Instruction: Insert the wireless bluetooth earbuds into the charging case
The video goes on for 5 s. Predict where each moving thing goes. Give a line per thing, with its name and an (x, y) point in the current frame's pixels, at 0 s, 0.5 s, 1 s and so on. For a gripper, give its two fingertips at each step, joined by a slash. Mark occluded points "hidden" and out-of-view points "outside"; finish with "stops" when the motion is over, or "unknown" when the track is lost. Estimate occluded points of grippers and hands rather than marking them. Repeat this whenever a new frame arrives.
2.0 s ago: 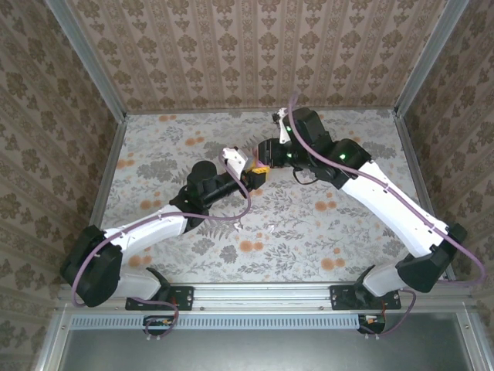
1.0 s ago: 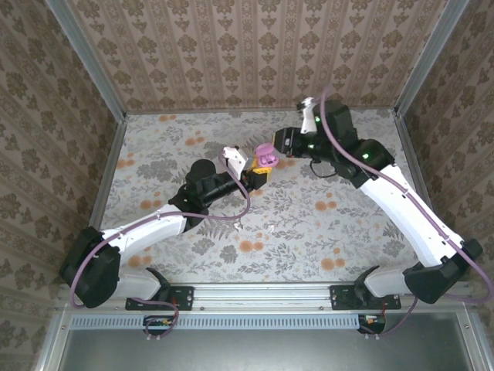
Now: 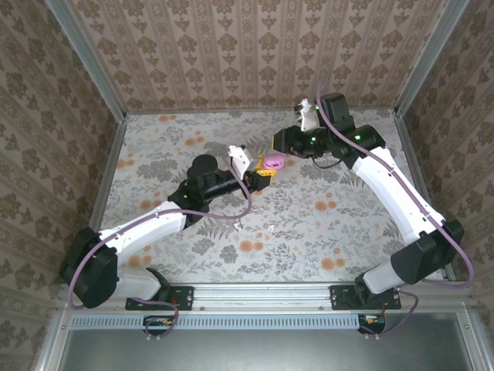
pink charging case: (273, 161) (271, 155) (271, 152) (272, 151) (273, 149) (277, 158) (282, 169) (287, 177) (291, 182) stops
robot's left gripper: (269, 162)/(275, 171) (269, 157)/(274, 165) (267, 151)/(273, 159) (267, 150)/(273, 158) (263, 147)/(275, 163) (249, 150)/(263, 166) (241, 149)/(257, 164) stops
robot's right gripper: (272, 144)/(281, 147) (280, 147)/(288, 155) (272, 145)/(275, 153) (270, 148)/(271, 153) (273, 148)/(274, 153) (284, 150)/(287, 154) (283, 167)/(287, 171) (285, 171)/(291, 176) (288, 177)/(295, 182) (292, 178)/(301, 185) (282, 185)/(291, 191)

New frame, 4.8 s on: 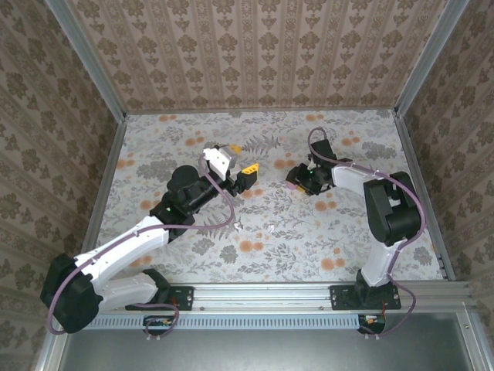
white charging case: hidden hidden (232, 169) (232, 169) (232, 169) (232, 170) (232, 170) (239, 180) (263, 184) (271, 207) (263, 209)
robot's left gripper: (241, 150)/(257, 164) (239, 149)/(256, 163) (204, 149)/(222, 150) (211, 157)/(228, 154) (225, 166)/(245, 165) (221, 170)/(239, 168) (223, 172)/(240, 171) (232, 181)/(248, 182) (253, 178)/(267, 189) (267, 164)/(279, 181) (239, 162)/(255, 172)
robot's right gripper: (288, 181)/(297, 188) (277, 180)/(286, 186) (279, 173)/(291, 178) (288, 166)/(302, 168) (290, 170)/(304, 172) (291, 174)/(305, 176) (292, 175)/(306, 177) (298, 173)/(312, 176) (292, 175)/(302, 180) (287, 168)/(295, 172) (281, 190)/(291, 194)

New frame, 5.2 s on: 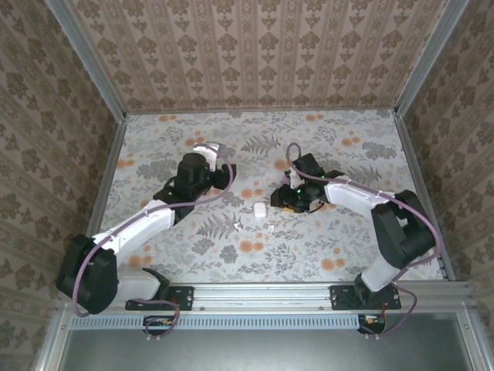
white charging case: (260, 209) (260, 209) hidden hidden hidden (262, 179) (262, 179) (262, 178) (262, 176) (263, 174) (262, 169)
robot's left gripper: (217, 161)/(233, 165) (203, 174)/(219, 173) (194, 178)/(210, 175) (194, 179)/(209, 176) (196, 179)/(211, 176) (210, 165)/(224, 165) (240, 164)/(251, 171) (258, 174)/(266, 182) (264, 180)/(269, 184) (266, 180)/(269, 183) (253, 168)/(257, 172)
robot's right gripper: (272, 204)/(282, 207) (254, 208)/(269, 208) (256, 214)/(271, 211) (258, 215)/(271, 209) (261, 212)/(270, 207) (262, 192)/(269, 181) (264, 187)/(270, 176) (265, 186)/(271, 175) (265, 186)/(271, 174) (266, 185)/(272, 174) (277, 168)/(290, 155)

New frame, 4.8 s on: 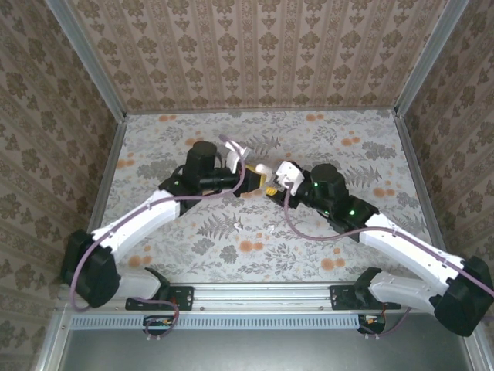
white charging case: (263, 172) (260, 165) (256, 157) (255, 154) (254, 153) (244, 152) (231, 152) (223, 152) stops
robot's left gripper: (263, 175)/(265, 177) (253, 157)/(257, 163) (254, 156)/(258, 162) (254, 155)/(258, 161) (255, 156)/(259, 162) (242, 154)/(247, 160) (229, 155)/(235, 161) (221, 157)/(227, 162) stops
robot's right gripper: (268, 186)/(279, 169) (273, 154)/(281, 149) (265, 158)/(269, 157) (261, 151)/(265, 151) (261, 142)/(267, 144) (280, 167)/(288, 169) (270, 220)/(282, 221) (269, 225)/(280, 225) (268, 226)/(277, 225) (272, 227)/(281, 225) (273, 227)/(281, 224)

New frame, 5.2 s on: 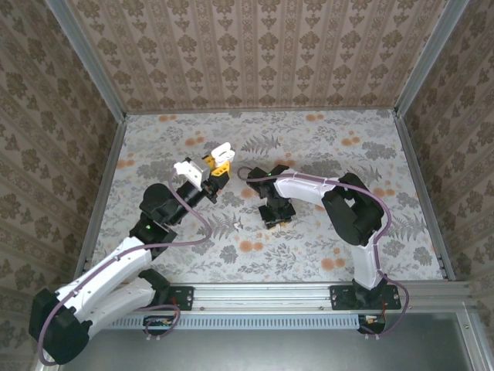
white charging case: (223, 154) (224, 154) (235, 157) (250, 159) (254, 159) stops
white earbud: (278, 226) (279, 226) hidden hidden hidden hidden hidden (253, 158) stops
robot's left gripper: (223, 157)/(229, 162) (224, 157)/(230, 163) (234, 160)/(240, 165) (250, 164)/(255, 169) (253, 163)/(258, 168) stops
robot's right gripper: (273, 227)/(281, 224) (274, 226)/(281, 224) (282, 196)/(289, 195) (281, 161)/(288, 160) (270, 147)/(278, 146) (263, 148)/(271, 146) (260, 147)/(267, 145) (257, 151)/(264, 149) (254, 155)/(262, 152) stops

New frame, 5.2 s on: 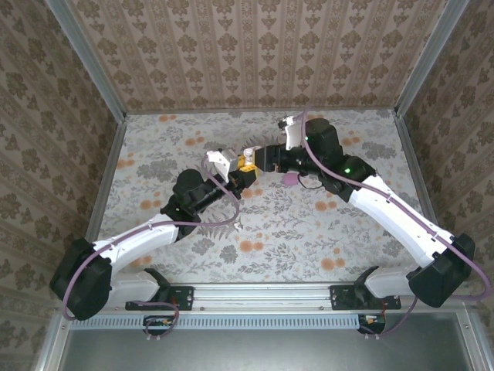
white charging case: (253, 155) (253, 155) (252, 154) (249, 153) (232, 150) (218, 149) (210, 149) (209, 149) (212, 149) (222, 150) (239, 151)
white earbud: (249, 158) (250, 158) (248, 158) (245, 157) (229, 155) (216, 155) (208, 155) (208, 155) (210, 155) (220, 156) (236, 156)
white earbud: (237, 226) (237, 226) (237, 226) (237, 226) (237, 226) (237, 226) (237, 226) (237, 226) (239, 227) (253, 227) (280, 225)
robot's left gripper: (253, 159)/(258, 164) (253, 159)/(258, 164) (253, 160)/(258, 165) (250, 157)/(255, 162) (232, 152)/(238, 158) (212, 154)/(218, 159) (206, 152)/(213, 158) (208, 152)/(216, 158) (210, 152)/(218, 158) (219, 152)/(226, 158) (249, 156)/(254, 161)
robot's right gripper: (253, 155)/(266, 152) (261, 152)/(268, 152) (260, 155)/(267, 155) (276, 146)/(288, 147) (274, 174)/(286, 178) (240, 202)/(253, 202) (232, 220)/(244, 216) (234, 225)/(244, 221) (234, 225)/(242, 222) (257, 222)/(265, 220) (299, 221)/(307, 222)

